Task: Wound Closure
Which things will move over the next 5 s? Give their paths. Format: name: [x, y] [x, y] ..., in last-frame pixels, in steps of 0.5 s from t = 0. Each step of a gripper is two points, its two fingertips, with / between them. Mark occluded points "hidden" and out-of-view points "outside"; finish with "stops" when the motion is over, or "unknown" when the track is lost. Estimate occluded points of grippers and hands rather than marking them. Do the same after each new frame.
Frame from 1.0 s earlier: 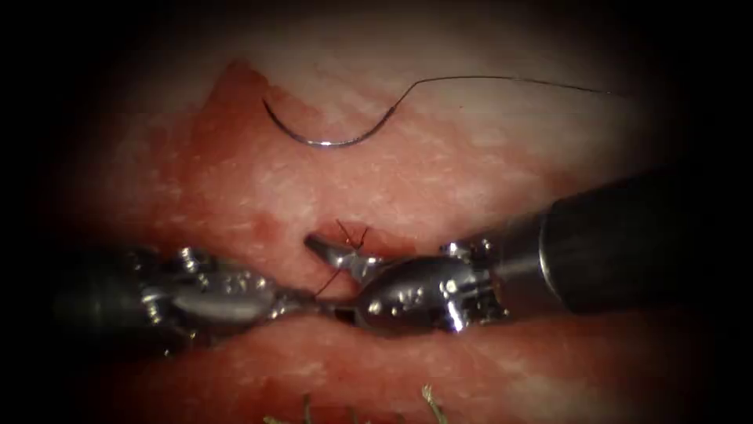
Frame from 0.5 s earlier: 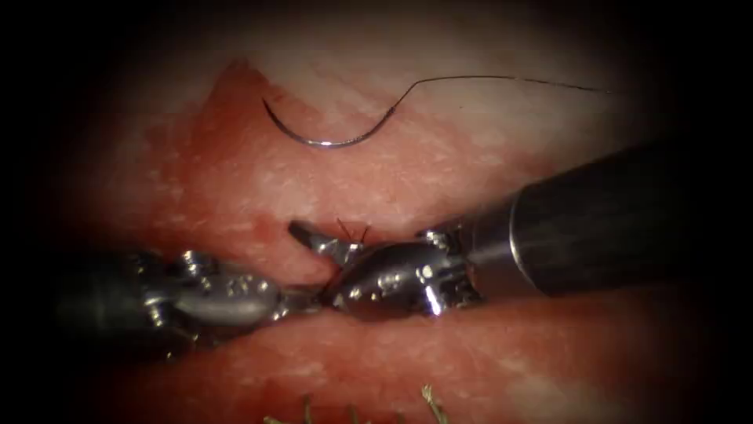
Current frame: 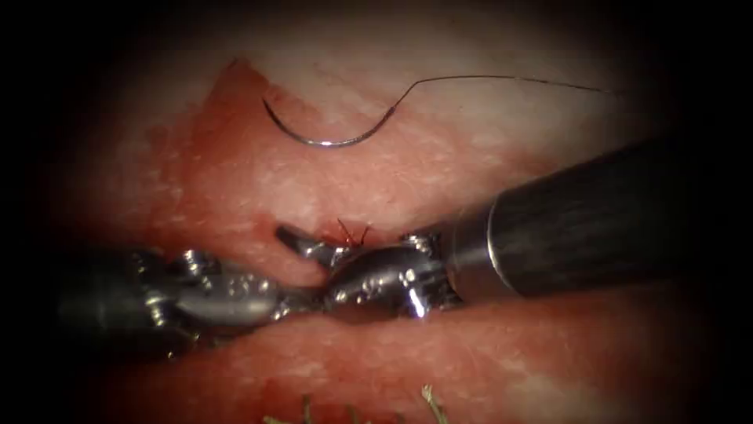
short black suture thread piece: [328, 286] [330, 288] [332, 290] [305, 275] [287, 254] [280, 225] [276, 201] stops
left gripper: [325, 300]/[325, 305] [326, 302]/[326, 307] [327, 304]/[327, 310] [298, 287]/[298, 294] [266, 252]/[272, 274] [227, 191]/[250, 250] [200, 149]/[234, 240] [224, 187]/[245, 287] [299, 240]/[296, 332] [294, 220]/[288, 310] [301, 196]/[299, 294]
right gripper: [277, 230]/[274, 293] [277, 246]/[276, 283] [278, 263]/[278, 272] [334, 237]/[325, 282] [376, 221]/[360, 287] [394, 219]/[378, 287] [409, 218]/[391, 288] [411, 219]/[382, 292] [452, 237]/[429, 314] [482, 234]/[469, 314] [492, 208]/[479, 292]

